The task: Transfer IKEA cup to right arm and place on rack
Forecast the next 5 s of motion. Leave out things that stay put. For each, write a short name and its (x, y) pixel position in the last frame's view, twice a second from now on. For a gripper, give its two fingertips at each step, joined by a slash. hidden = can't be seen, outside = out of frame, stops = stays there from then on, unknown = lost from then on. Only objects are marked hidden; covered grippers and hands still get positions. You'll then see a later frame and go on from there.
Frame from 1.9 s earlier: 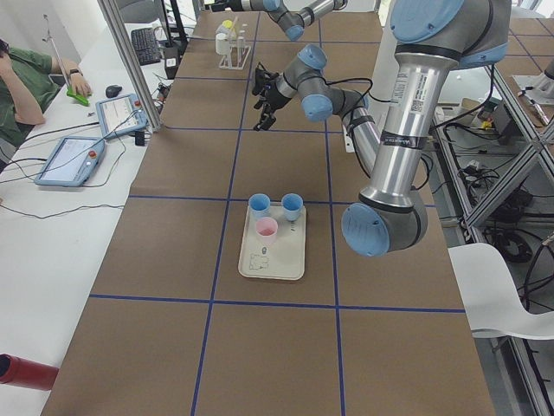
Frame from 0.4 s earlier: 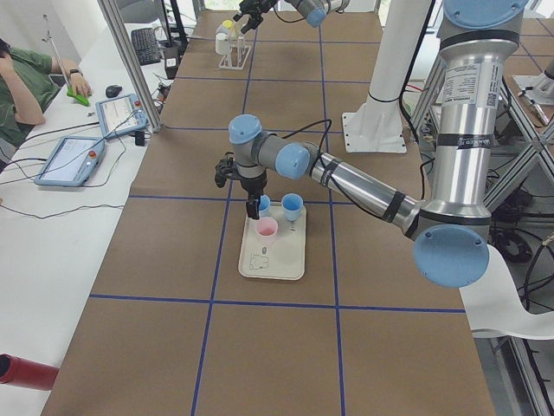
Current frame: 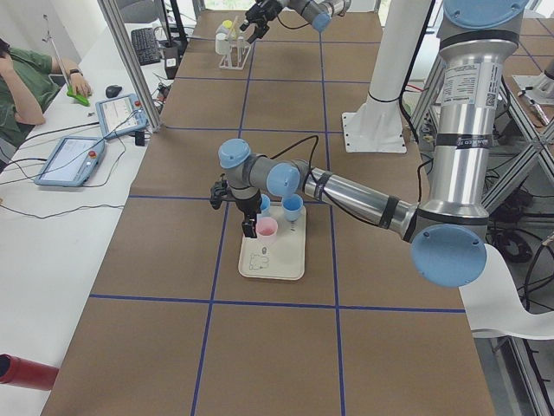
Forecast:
pink cup: (267, 230) (267, 230) (267, 230) (267, 230) (267, 230) (261, 227) (247, 220) (229, 208) (222, 169) (219, 123) (227, 93)
robot's left gripper: (254, 239)/(258, 217) (254, 247)/(258, 224) (255, 250)/(258, 228) (260, 249)/(263, 227) (264, 249)/(268, 229) (266, 239)/(266, 237) (249, 229)/(249, 229) (224, 200)/(224, 200) (214, 158)/(214, 157) (228, 123)/(228, 122) (237, 92)/(237, 92)
robot's right gripper: (242, 33)/(249, 44) (244, 35)/(251, 46) (244, 36)/(251, 47) (245, 37)/(252, 48) (245, 37)/(252, 48) (245, 38)/(252, 49) (246, 39)/(253, 50) (249, 42)/(255, 52) (252, 42)/(258, 53) (256, 39)/(262, 54) (253, 34)/(260, 52)

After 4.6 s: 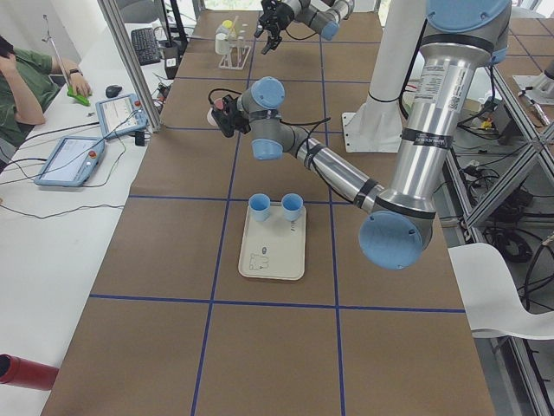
pink cup: (218, 114) (229, 88) (241, 63) (249, 52) (256, 47) (259, 46) (261, 45) (261, 45) (251, 45) (242, 44) (243, 34)
robot's left gripper: (231, 116)/(230, 115) (240, 86)/(239, 86) (253, 64)/(252, 63) (260, 55)/(260, 55) (265, 53)/(265, 53) (269, 51)/(268, 51) (270, 52)/(270, 52) (273, 56)/(267, 48) (276, 67)/(265, 50) (270, 94)/(268, 71) (261, 103)/(261, 79)
robot's right gripper: (256, 38)/(263, 54) (253, 33)/(260, 52) (252, 33)/(259, 52) (251, 34)/(258, 54) (250, 35)/(258, 55) (251, 36)/(259, 56) (251, 41)/(257, 55) (249, 39)/(255, 54) (241, 35)/(246, 49) (232, 39)/(235, 46) (223, 27)/(227, 29)

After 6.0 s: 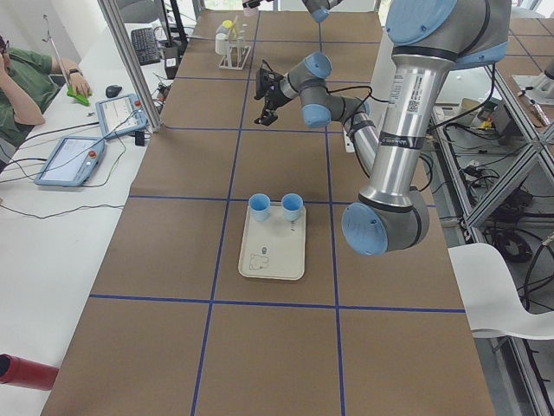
pink cup: (250, 8) (248, 10) (245, 12) (244, 14) (244, 16) (245, 19) (246, 22) (247, 25) (247, 28) stops
robot's left gripper: (256, 122)/(256, 100) (255, 127)/(254, 106) (255, 129)/(255, 108) (256, 131)/(256, 110) (256, 131)/(256, 111) (256, 133)/(256, 112) (257, 133)/(256, 113) (257, 133)/(256, 112) (257, 132)/(256, 112) (257, 132)/(257, 111) (260, 129)/(260, 107)
robot's right gripper: (243, 6)/outside (246, 9)/(248, 2) (239, 11)/(242, 4) (238, 12)/(240, 5) (238, 14)/(240, 7) (240, 19)/(241, 11) (241, 21)/(243, 13) (241, 21)/(243, 13) (240, 22)/(242, 13) (239, 23)/(242, 12) (238, 18)/(240, 8)

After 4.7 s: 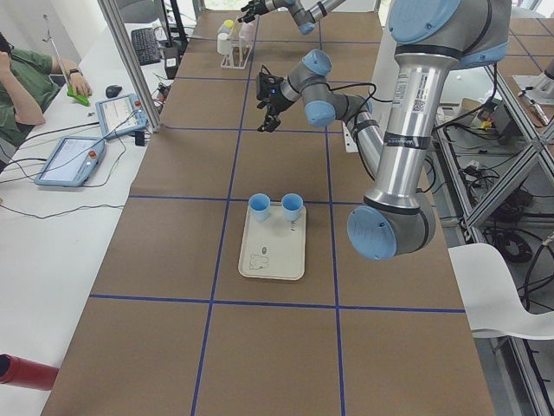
blue cup: (292, 206) (292, 206) (292, 206) (292, 206) (292, 206) (292, 206) (292, 206) (292, 206) (292, 206) (292, 206) (284, 196)
robot's left gripper: (259, 130)/(259, 110) (256, 132)/(256, 111) (247, 152)/(249, 132) (254, 176)/(256, 157) (267, 199)/(265, 179) (282, 209)/(278, 189) (292, 219)/(288, 200) (296, 222)/(292, 203) (298, 220)/(295, 208) (296, 213)/(296, 212) (286, 204)/(286, 203)
robot's right gripper: (239, 21)/(241, 11) (237, 11)/(239, 2) outside (231, 7)/(234, 6) (234, 24)/(239, 29) (238, 35)/(245, 42) (243, 43)/(249, 50) stops

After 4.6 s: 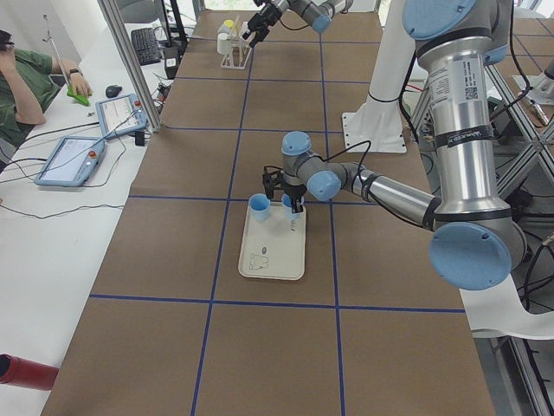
blue cup: (292, 206) (280, 190) (257, 155) (234, 119) (241, 95) (253, 73) (261, 62) (267, 55) (266, 53) stops
robot's left gripper: (295, 212)/(295, 211) (286, 197)/(286, 196) (270, 159)/(270, 158) (242, 131)/(241, 130) (242, 103)/(241, 103) (263, 79)/(262, 78) (274, 65)/(274, 64) (272, 62)/(272, 61) stops
robot's right gripper: (244, 40)/(250, 48) (245, 40)/(251, 47) (247, 43)/(253, 50) (251, 43)/(257, 54) (254, 36)/(261, 52) (257, 35)/(263, 53) (258, 37)/(264, 55) (259, 39)/(266, 56) stops

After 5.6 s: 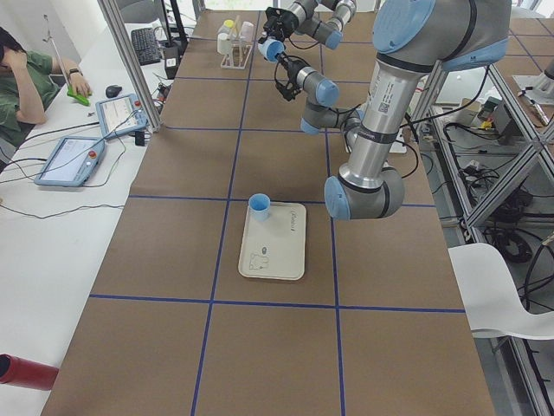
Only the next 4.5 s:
blue cup: (271, 49) (267, 47) (263, 43) (256, 33) (250, 22) (251, 15) (257, 10) (252, 12) (247, 15) (242, 18)
robot's left gripper: (277, 57)/(277, 56) (281, 62)/(275, 51) (283, 68)/(276, 50) (279, 84)/(276, 62) (274, 102)/(273, 80) (270, 108)/(271, 87) (259, 134)/(260, 115) (256, 146)/(257, 127) stops
robot's right gripper: (260, 44)/(265, 59) (259, 45)/(264, 58) (248, 36)/(252, 49) (238, 26)/(241, 33) (238, 19)/(241, 19) (247, 14)/(250, 8) (251, 16)/(253, 6) (241, 20)/(244, 10) (238, 20)/(240, 11) (235, 24)/(238, 15)

